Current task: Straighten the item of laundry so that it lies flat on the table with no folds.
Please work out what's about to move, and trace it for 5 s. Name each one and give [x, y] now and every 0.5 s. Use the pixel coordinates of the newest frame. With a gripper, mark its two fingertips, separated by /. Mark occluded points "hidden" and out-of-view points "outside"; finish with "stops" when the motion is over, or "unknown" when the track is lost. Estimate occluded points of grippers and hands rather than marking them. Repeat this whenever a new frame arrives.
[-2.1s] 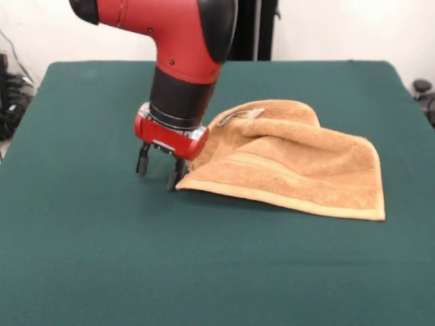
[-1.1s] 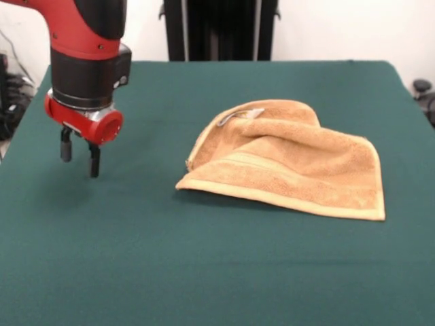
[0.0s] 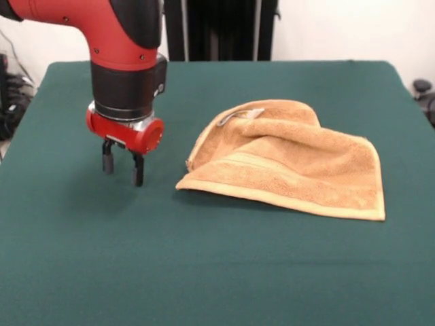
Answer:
orange towel: [286, 161] [286, 161] [288, 160] [293, 159] [302, 158] [300, 158] [298, 158] stops
gripper: [134, 184]/[114, 174] [168, 188]/[146, 179] [190, 189]/[166, 181] [220, 192]/[196, 185] [258, 194]/[233, 187] [257, 194]/[232, 187] [244, 194]/[220, 186] [189, 186]/[166, 176] [107, 164]/[88, 152] [94, 159]/[75, 147] [112, 161]/[92, 149]

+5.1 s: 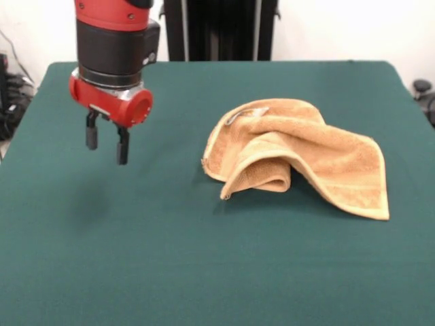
orange towel: [296, 157] [296, 157] [296, 157] [296, 157] [296, 158] [294, 159] [291, 158] [289, 158] [287, 158] [274, 163] [243, 175]
gripper: [119, 161]/[98, 150] [153, 154]/[131, 143] [195, 154]/[170, 145] [246, 157]/[220, 148] [271, 166]/[245, 157] [241, 171]/[221, 156] [218, 164]/[202, 146] [214, 170]/[197, 152] [208, 175]/[193, 157] [196, 188]/[181, 169] [155, 193]/[140, 174]

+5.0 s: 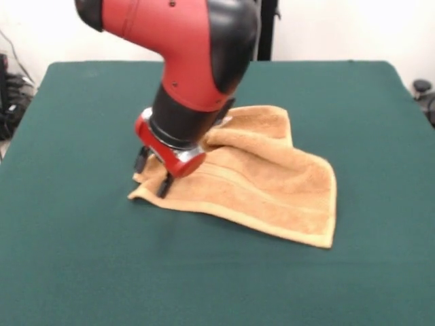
orange towel: [243, 175] [213, 180] [196, 183] stops
gripper: [155, 193]/[140, 174] [119, 189]/[105, 170] [95, 176]/[95, 176] [95, 177]/[95, 177] [94, 180]/[94, 180] [85, 173]/[85, 173] [93, 161]/[93, 161] [107, 176]/[94, 158] [106, 178]/[91, 158] [101, 180]/[85, 161] [112, 167]/[97, 149]

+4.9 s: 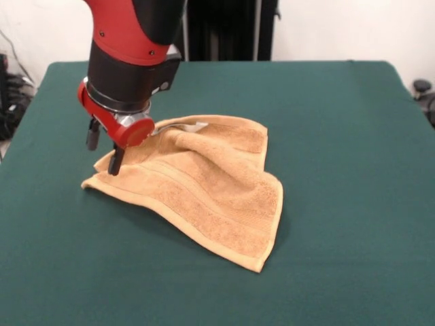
orange towel: [194, 183] [194, 183] [194, 183] [193, 183] [192, 183] [191, 182] [190, 182] [186, 181] [178, 178] [168, 173] [167, 172]
gripper: [109, 170]/[94, 151] [123, 161]/[108, 144] [121, 163]/[107, 147] [116, 165]/[102, 149] [114, 167]/[99, 151] [111, 166]/[110, 164] [109, 167]/[109, 167] [109, 166]/[109, 166] [102, 152]/[102, 152] [100, 146]/[100, 146] [100, 143]/[100, 143]

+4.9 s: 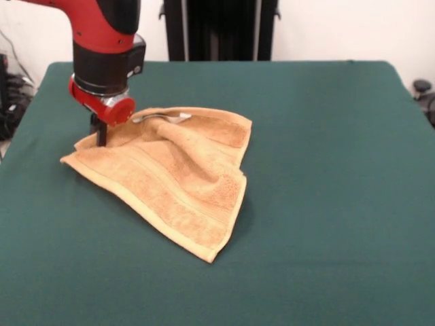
orange towel: [167, 172] [167, 171] [166, 167] [165, 165] [165, 163] [163, 157] [162, 149] [161, 149] [158, 149] [150, 148] [141, 148]
gripper: [100, 144]/[100, 144] [103, 139]/[103, 139] [108, 132]/[108, 132] [112, 128]/[112, 128] [111, 126]/[111, 126] [115, 120]/[115, 120] [121, 109]/[121, 109] [119, 111]/[119, 111] [105, 111]/[105, 111] [87, 115]/[87, 115] [73, 115]/[73, 115]

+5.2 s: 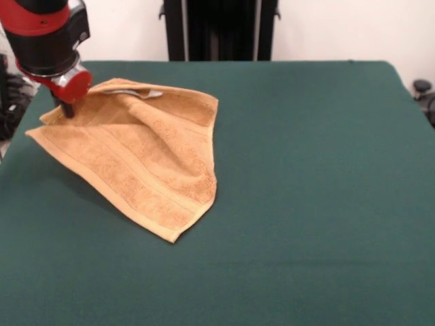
orange towel: [137, 148] [130, 147] [128, 146] [125, 145] [120, 144] [113, 145] [108, 148] [107, 148] [105, 148] [102, 145] [102, 143]
gripper: [70, 115]/[70, 115] [62, 115]/[62, 115] [60, 112]/[60, 112] [57, 108]/[57, 108] [49, 99]/[49, 99] [38, 89]/[38, 89] [29, 83]/[29, 83] [30, 85]/[30, 85] [22, 77]/[22, 77] [23, 58]/[23, 58] [36, 38]/[36, 38]

